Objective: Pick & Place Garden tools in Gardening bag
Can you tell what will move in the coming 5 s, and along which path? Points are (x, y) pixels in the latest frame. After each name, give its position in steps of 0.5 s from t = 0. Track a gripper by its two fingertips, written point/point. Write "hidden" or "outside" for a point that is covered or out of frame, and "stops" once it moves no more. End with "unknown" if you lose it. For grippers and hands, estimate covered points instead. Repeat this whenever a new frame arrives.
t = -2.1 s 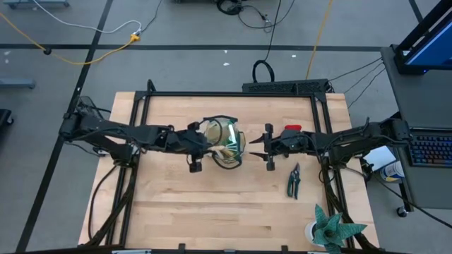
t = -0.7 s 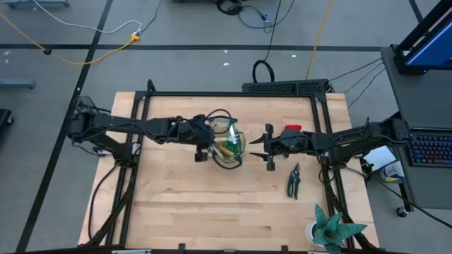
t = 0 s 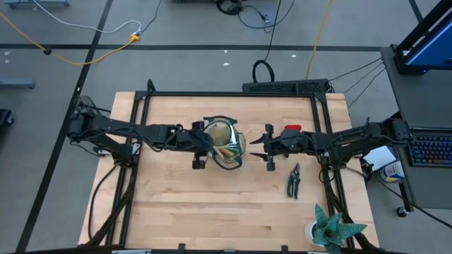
wooden-handled hand rake: (227, 152) (227, 152) (225, 150) (223, 150) (223, 149) (227, 149) (229, 147) (232, 147) stops
wooden-handled trowel: (222, 155) (222, 155) (222, 155) (223, 154) (224, 154) (227, 154) (228, 154) stops
robot's left gripper: (214, 145)/(214, 148) (216, 145)/(216, 149) (212, 146)/(213, 150) (208, 146)/(208, 150) (211, 144)/(211, 147) (217, 146)/(218, 149) (217, 141)/(216, 144) (221, 139)/(221, 142) (226, 141)/(225, 145) (227, 142)/(227, 145) (221, 144)/(221, 147)

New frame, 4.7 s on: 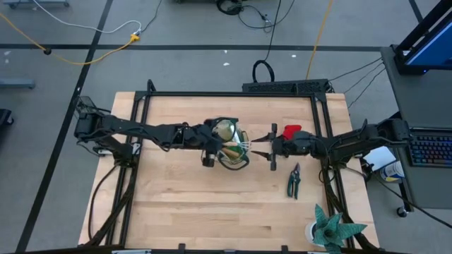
beige and green gardening bag: (228, 145) (227, 145) (226, 145) (226, 145) (226, 144) (226, 144) (227, 144) (231, 143) (238, 142) (244, 142) (244, 142)
wooden-handled hand rake: (235, 145) (232, 147) (229, 148) (228, 147) (226, 149) (225, 150) (226, 150) hidden hidden hidden hidden
robot's left gripper: (227, 142)/(227, 146) (222, 145)/(222, 148) (221, 147)/(221, 150) (214, 145)/(214, 148) (214, 148)/(214, 152) (214, 151)/(214, 155) (216, 147)/(216, 150) (230, 144)/(230, 147) (233, 140)/(232, 144) (238, 138)/(237, 142) (240, 138)/(236, 146)
robot's right gripper: (251, 150)/(251, 141) (251, 154)/(251, 145) (252, 157)/(252, 149) (245, 159)/(246, 151) (243, 161)/(244, 154) (243, 158)/(243, 157) (243, 159)/(243, 159) stops

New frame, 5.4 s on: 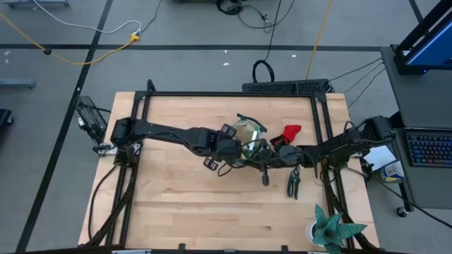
beige and green gardening bag: (244, 142) (244, 142) (242, 145) (242, 145) (236, 151) stops
robot's left gripper: (229, 143)/(225, 150) (233, 148)/(229, 153) (229, 150)/(229, 150) (228, 158)/(228, 159) (224, 164)/(223, 166) (222, 159)/(221, 162) (202, 137)/(202, 141) (180, 124)/(180, 127) (179, 121)/(181, 124) (186, 121)/(187, 124) (186, 123)/(187, 125)
robot's right gripper: (243, 163)/(243, 163) (243, 163)/(243, 163) (242, 164)/(242, 164) (243, 166)/(243, 166) (244, 173)/(244, 169) (250, 166)/(250, 158) (266, 146)/(268, 139) (279, 138)/(281, 131) (283, 143)/(284, 136) (285, 139)/(286, 132) (282, 136)/(282, 135)

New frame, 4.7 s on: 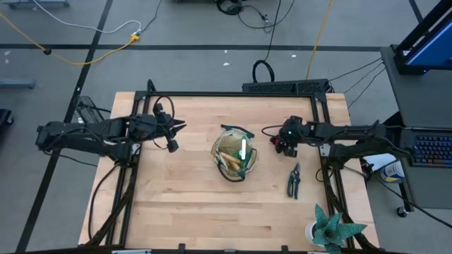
red and black glove: (285, 139) (278, 137) (267, 116) (244, 132) (232, 140) (231, 141) (230, 143) (231, 147) stops
robot's left gripper: (186, 122)/(187, 124) (187, 126)/(188, 129) (187, 126)/(188, 129) (188, 126)/(188, 129) (197, 130)/(198, 133) (215, 138)/(216, 140) (216, 140)/(217, 142) (217, 145)/(217, 148) (226, 148)/(226, 150) stops
robot's right gripper: (284, 138)/(285, 134) (278, 134)/(278, 133) (272, 112)/(272, 111) (248, 129)/(248, 129) (229, 142)/(229, 142) (228, 148)/(228, 147) (232, 140)/(233, 138) (235, 140)/(238, 135) (243, 165)/(241, 157) (243, 162)/(242, 161) (245, 171)/(245, 171)

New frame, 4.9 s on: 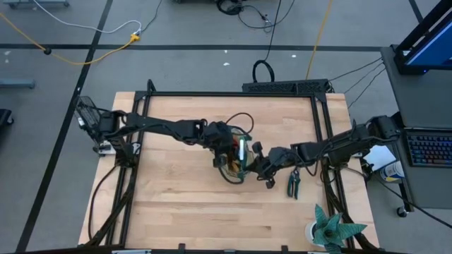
green-handled pruning shears: (294, 181) (294, 181) (294, 181) hidden hidden (294, 181) hidden (277, 176) (263, 168) (248, 156) (237, 150)
robot's left gripper: (229, 149)/(229, 150) (229, 149)/(229, 151) (229, 144)/(229, 145) (228, 140)/(228, 142) (225, 134)/(225, 136) stops
robot's right gripper: (244, 170)/(244, 169) (245, 164)/(244, 163) (246, 169)/(246, 160) (264, 185)/(265, 179) (285, 195)/(290, 192) (287, 191)/(293, 189) (287, 189)/(290, 187) (284, 191)/(284, 190) (268, 183)/(268, 181) (250, 163)/(249, 161) (235, 154)/(234, 152)

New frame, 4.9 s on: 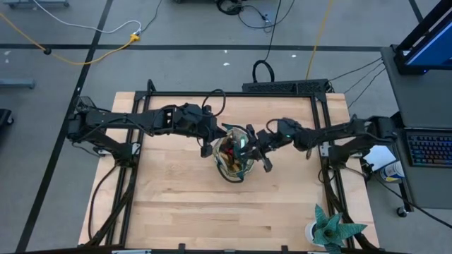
robot's left gripper: (227, 133)/(227, 135) (219, 139)/(219, 141) (224, 145)/(224, 147) (225, 147)/(225, 148) (224, 147)/(224, 149) (218, 150)/(217, 152) (222, 146)/(220, 150) (226, 151)/(221, 158) (219, 145)/(219, 145) stops

